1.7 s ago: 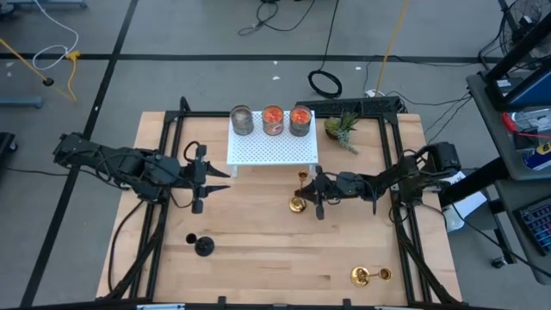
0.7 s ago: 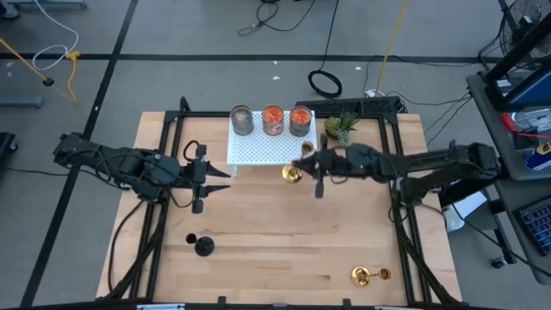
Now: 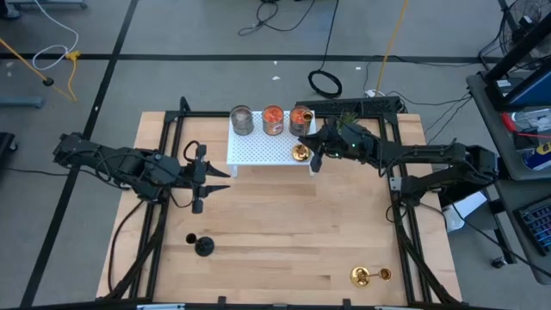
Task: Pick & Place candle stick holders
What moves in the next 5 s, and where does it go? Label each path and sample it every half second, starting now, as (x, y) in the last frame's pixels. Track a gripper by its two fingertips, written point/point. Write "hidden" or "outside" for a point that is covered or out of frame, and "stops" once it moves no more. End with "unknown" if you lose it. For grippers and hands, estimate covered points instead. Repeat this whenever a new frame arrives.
robot's left gripper: (231, 177)/(231, 186) (231, 177)/(231, 186) (231, 177)/(231, 186) (231, 177)/(231, 186) (230, 178)/(230, 187) (224, 181)/(223, 189) (205, 218)/(201, 226) (191, 220)/(189, 228) (195, 241)/(192, 248) (203, 242)/(200, 249) (206, 239)/(203, 246)
robot's right gripper: (299, 138)/(299, 137) (299, 138)/(300, 137) (298, 140)/(300, 136) (299, 141)/(303, 132) (309, 151)/(312, 141) (312, 177)/(313, 167) (312, 184)/(313, 173) stops

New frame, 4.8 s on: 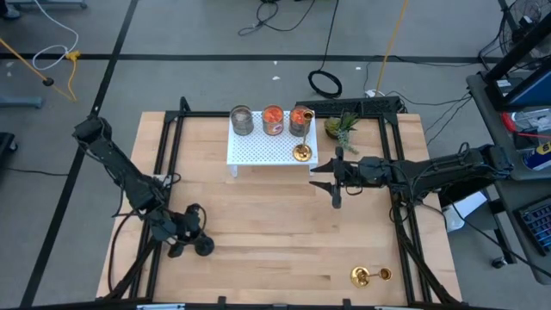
black candlestick holder: (201, 245) (214, 235) (226, 225) (232, 182) (237, 154) (239, 147) stops
robot's left gripper: (206, 239)/(203, 246) (204, 243)/(204, 244) (224, 230)/(224, 232) (238, 180)/(238, 181) (242, 150)/(242, 150) (245, 144)/(246, 144) (243, 140)/(244, 141) (242, 140)/(244, 143) (242, 140)/(244, 143) (241, 137)/(245, 146) (238, 140)/(243, 150)
robot's right gripper: (309, 181)/(310, 171) (309, 181)/(310, 171) (309, 181)/(310, 170) (308, 179)/(309, 169) (305, 182)/(306, 172) (305, 182)/(306, 172) (305, 182)/(306, 172) (305, 182)/(306, 172) (305, 185)/(306, 173) (315, 198)/(314, 183) (339, 212)/(335, 198)

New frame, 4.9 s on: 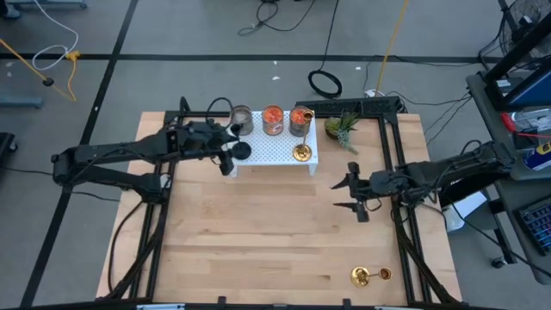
tall gold candlestick holder: (369, 276) (369, 276) (369, 276) (369, 276) (369, 276) (369, 276) (367, 275) (341, 247) (305, 211) (277, 177) (279, 155)
robot's left gripper: (240, 139)/(244, 149) (233, 141)/(236, 152) (234, 145)/(237, 156) stops
robot's right gripper: (333, 204)/(331, 190) (369, 246)/(358, 236) (380, 263)/(367, 255) (385, 268)/(371, 261) (382, 275)/(368, 267) (374, 286)/(360, 279) (367, 283)/(365, 282) (336, 250)/(335, 249) (296, 199)/(296, 198) (268, 166)/(268, 166) (274, 134)/(274, 134)

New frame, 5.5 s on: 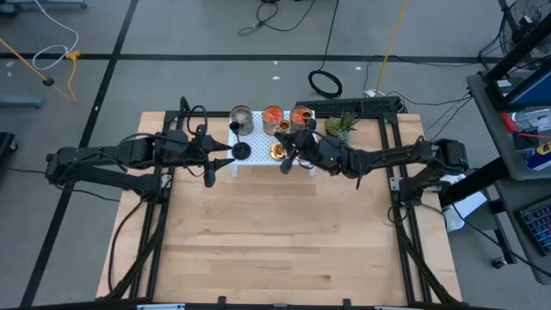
tall gold candlestick holder: (281, 141) (282, 140) (282, 140) (282, 142) (282, 143) (282, 142) (283, 144) (285, 145) (285, 147) (284, 150) (282, 159)
robot's left gripper: (232, 148)/(235, 159) (232, 148)/(235, 159) (232, 148)/(235, 159) (232, 151)/(234, 162) (244, 161)/(245, 172) (246, 164)/(247, 175) (246, 164)/(247, 175) (248, 162)/(249, 173) (269, 160)/(270, 172) (277, 158)/(279, 170) (280, 167)/(281, 179)
robot's right gripper: (275, 133)/(275, 133) (275, 133)/(276, 131) (274, 135)/(278, 130) (274, 138)/(279, 130) (272, 145)/(277, 136) (272, 144)/(277, 135) (274, 145)/(279, 136) (275, 148)/(280, 139) (276, 144)/(279, 139) (278, 142)/(278, 142) (273, 150)/(273, 150)

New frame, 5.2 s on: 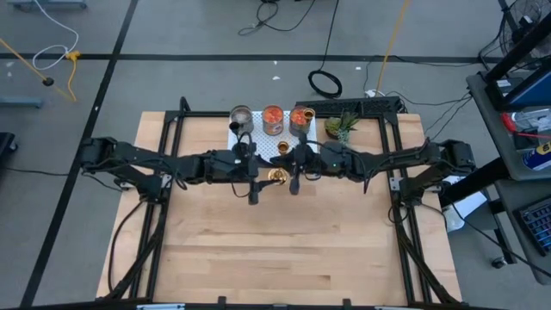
tall gold candlestick holder: (280, 164) (279, 164) (280, 166) (280, 166) (280, 169) (279, 169) (278, 168) (277, 160) (275, 146) (276, 141) (276, 137)
robot's left gripper: (280, 167)/(281, 180) (281, 168)/(282, 180) (281, 170)/(281, 182) (280, 169)/(281, 181) (281, 161)/(283, 173) (282, 168)/(282, 168) (281, 167)/(282, 168) (281, 166)/(281, 167) (275, 140)/(276, 141) (279, 141)/(280, 141) (278, 137)/(279, 137)
robot's right gripper: (271, 158)/(271, 158) (269, 162)/(269, 161) (269, 163)/(269, 163) (269, 163)/(269, 163) (269, 165)/(269, 164) (268, 167)/(268, 166) (268, 172)/(268, 164) (280, 168)/(281, 156) (286, 177)/(286, 166) stops

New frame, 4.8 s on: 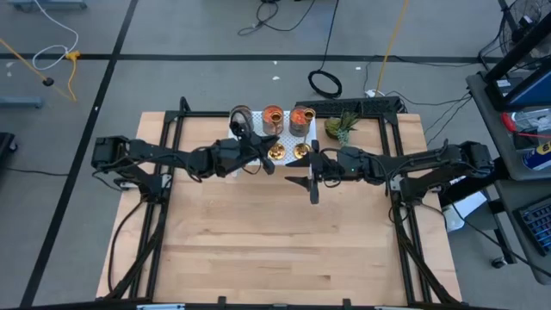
robot's left gripper: (278, 136)/(279, 137) (277, 135)/(280, 139) (276, 134)/(281, 140) (274, 134)/(280, 142) (274, 137)/(281, 145) (277, 152)/(283, 161) (254, 165)/(257, 175) (222, 166)/(223, 171) (219, 174)/(219, 177) (220, 178)/(220, 179) (221, 181)/(221, 181)
robot's right gripper: (285, 176)/(286, 165) (285, 176)/(286, 165) (285, 176)/(286, 165) (285, 176)/(286, 165) (285, 176)/(286, 165) (285, 176)/(286, 165) (303, 174)/(303, 162) (330, 192)/(327, 180) (341, 197)/(337, 186) (344, 198)/(340, 188) (343, 201)/(339, 190)

